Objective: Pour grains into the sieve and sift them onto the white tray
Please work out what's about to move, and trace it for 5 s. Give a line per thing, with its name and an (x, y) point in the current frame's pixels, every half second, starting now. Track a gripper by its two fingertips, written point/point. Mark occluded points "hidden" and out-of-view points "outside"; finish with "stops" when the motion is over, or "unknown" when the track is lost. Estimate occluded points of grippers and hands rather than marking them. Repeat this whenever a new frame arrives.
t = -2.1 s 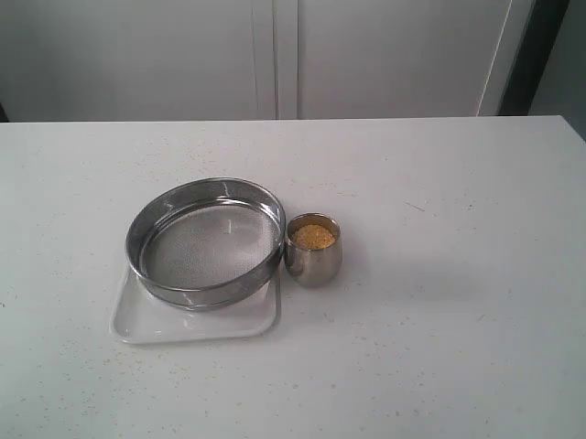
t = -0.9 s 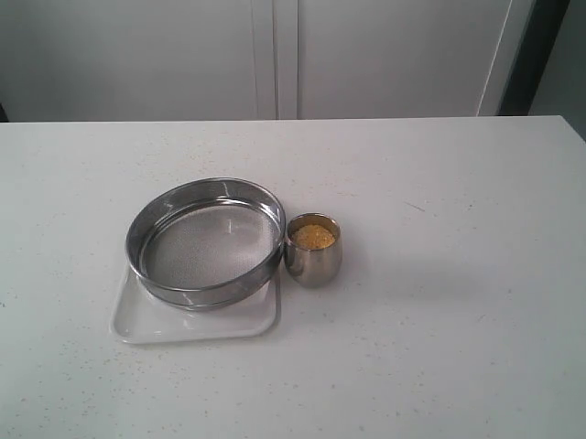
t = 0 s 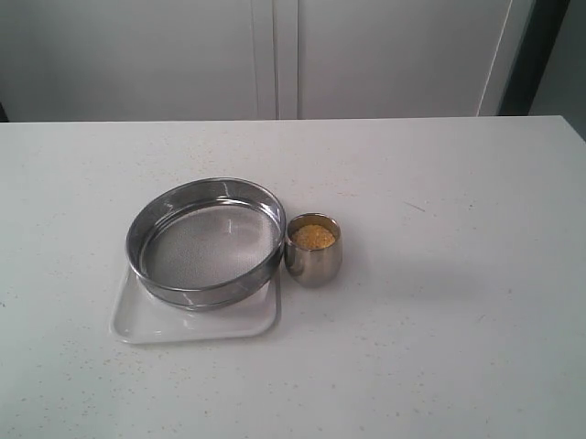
robot's right gripper: outside outside (494, 178)/(494, 178) (419, 250)/(419, 250) (368, 276)/(368, 276) (336, 298)/(375, 260) (333, 302)/(378, 256) (324, 275)/(365, 228) (294, 285)/(331, 233) (278, 278)/(314, 227) (275, 272)/(312, 221)

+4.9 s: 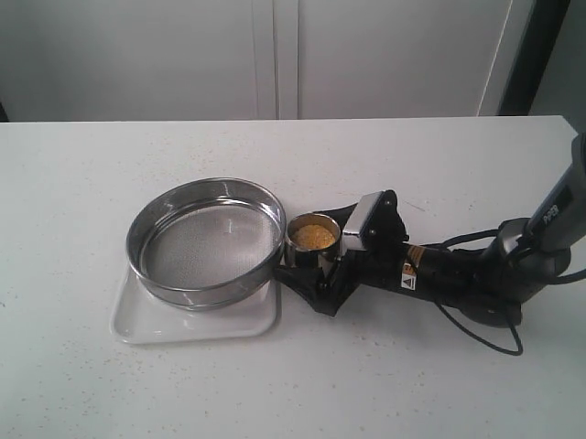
small steel cup: (313, 250) (314, 249) (315, 248) (318, 247) (324, 246) (327, 230) (330, 219) (334, 188) (308, 162) (266, 144) (239, 138)
yellow and white grains: (313, 243) (314, 242) (316, 241) (318, 240) (324, 239) (327, 223) (331, 212) (336, 181) (310, 155) (267, 136) (238, 132)
robot's right gripper: (275, 271)/(312, 220) (282, 266)/(310, 231) (282, 264)/(310, 232) (283, 263)/(312, 231) (290, 274)/(320, 243) (288, 243)/(321, 211) (289, 237)/(323, 207) (295, 200)/(333, 173) (277, 176)/(317, 149) (227, 158)/(274, 126) (200, 152)/(250, 121)

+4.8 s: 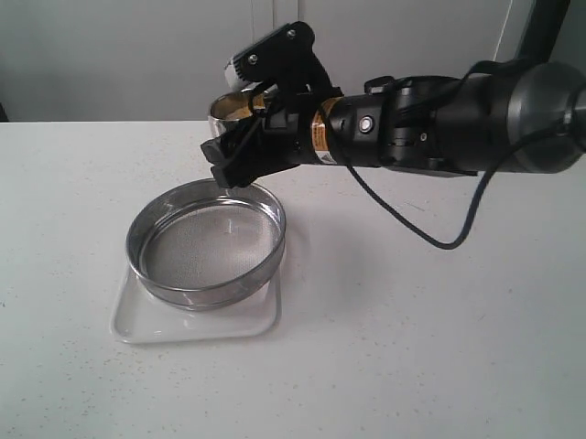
small steel cup: (241, 133) (236, 147) (231, 161) (229, 172) (238, 173) (247, 174) (242, 177) (246, 176) (252, 174) (244, 177) (239, 172)
yellow and white grains: (242, 124) (233, 143) (225, 161) (218, 176) hidden hidden (217, 221) (215, 229) (218, 235) (218, 239) (217, 240)
robot's right gripper: (206, 149)/(255, 118) (193, 165)/(240, 130) (195, 173)/(230, 124) (219, 197)/(243, 145) (242, 198)/(254, 144) (243, 196)/(244, 139) (241, 197)/(237, 141) (250, 194)/(242, 137) (260, 190)/(252, 134) (246, 196)/(238, 140) (241, 191)/(228, 136)

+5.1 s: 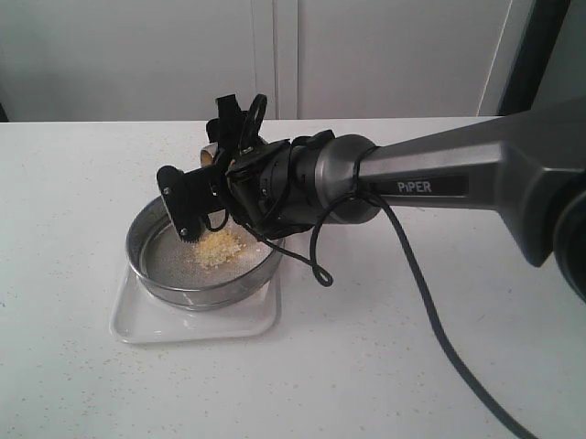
small steel cup: (238, 171) (238, 170) (244, 166) (250, 161) (242, 165) (240, 162) (238, 160) (232, 150) (228, 145) (226, 146) (220, 155)
yellow and white grains: (217, 241) (214, 247) (215, 249) stops
robot's right gripper: (241, 190)/(226, 135) (241, 190)/(221, 137) (256, 182)/(236, 129) (256, 182)/(236, 128) (250, 185)/(221, 136) (251, 177)/(213, 134) (251, 176)/(209, 136) (252, 163)/(202, 133) (245, 156)/(194, 126) (240, 161)/(197, 121) (222, 186)/(247, 131)

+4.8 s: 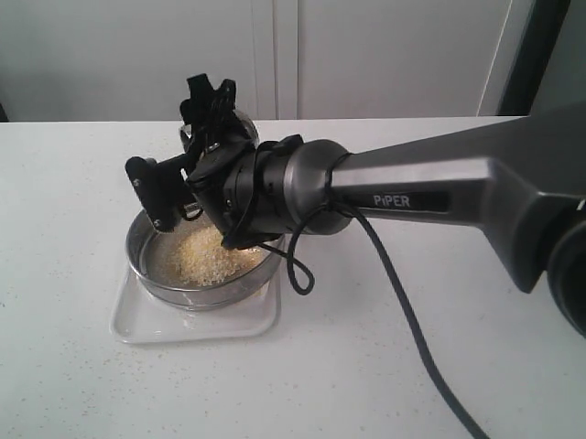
small steel cup: (221, 150) (218, 161) (229, 170) (260, 177) (335, 198) (389, 200) (434, 190) (478, 175) (516, 192) (533, 239) (536, 241)
robot's right gripper: (226, 168)/(209, 110) (198, 188)/(242, 143) (181, 189)/(239, 154) (223, 189)/(280, 162) (297, 208)/(350, 189) (358, 199)/(408, 189) (381, 197)/(433, 178) (438, 173)/(494, 166) (484, 181)/(539, 185) (497, 229)/(552, 236) (500, 232)/(555, 240)

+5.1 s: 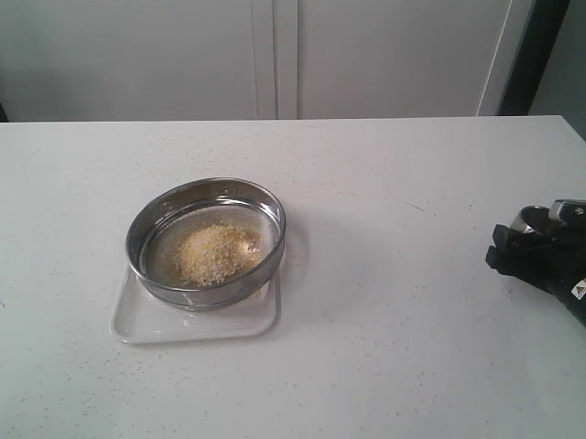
robot's right gripper: (500, 233)/(556, 239) (499, 235)/(556, 238) (494, 234)/(552, 233) (487, 234)/(558, 233) (487, 232)/(558, 230) (489, 226)/(562, 224) (495, 164)/(573, 156) (503, 117)/(582, 103) (511, 125)/(513, 125) (509, 134)/(509, 134) (508, 116)/(508, 116)

